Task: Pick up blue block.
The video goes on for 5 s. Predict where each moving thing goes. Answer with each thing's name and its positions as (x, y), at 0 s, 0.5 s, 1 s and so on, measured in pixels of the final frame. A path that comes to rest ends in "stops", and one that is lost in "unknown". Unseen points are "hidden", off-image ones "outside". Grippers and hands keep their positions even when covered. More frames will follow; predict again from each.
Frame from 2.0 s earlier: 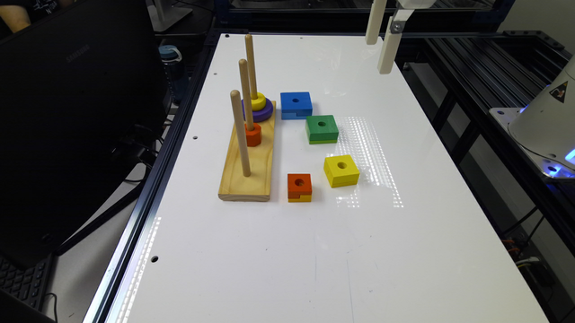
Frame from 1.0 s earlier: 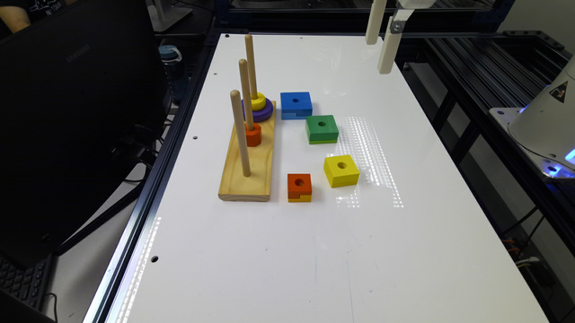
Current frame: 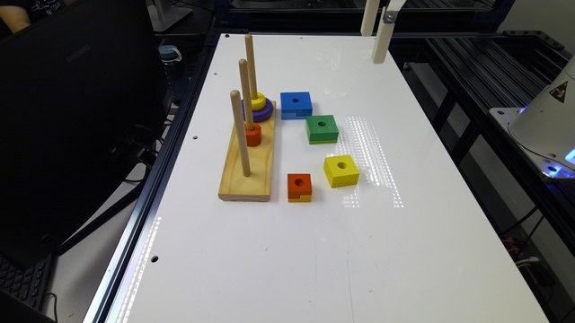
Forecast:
gripper: (370, 50) (363, 49) (346, 45) (340, 45) (335, 39) (330, 39) (329, 36) (320, 38) (318, 46) (315, 58) (315, 66)

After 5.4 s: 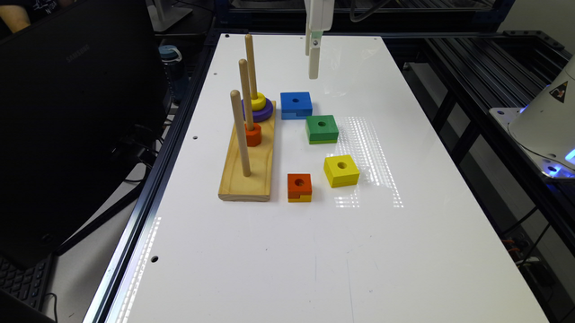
gripper: (315, 67) (313, 68) (310, 68) (308, 75) (307, 80) (306, 91) (302, 92) (300, 93) (299, 100) stops

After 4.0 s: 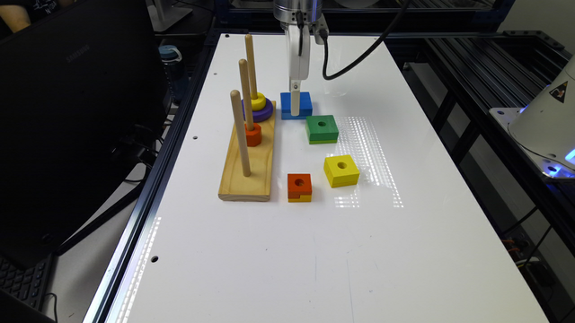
blue block: (296, 106) (296, 106) (296, 106) (296, 106) (296, 106) (296, 107) (296, 107) (296, 107) (296, 106) (296, 104) (297, 92)

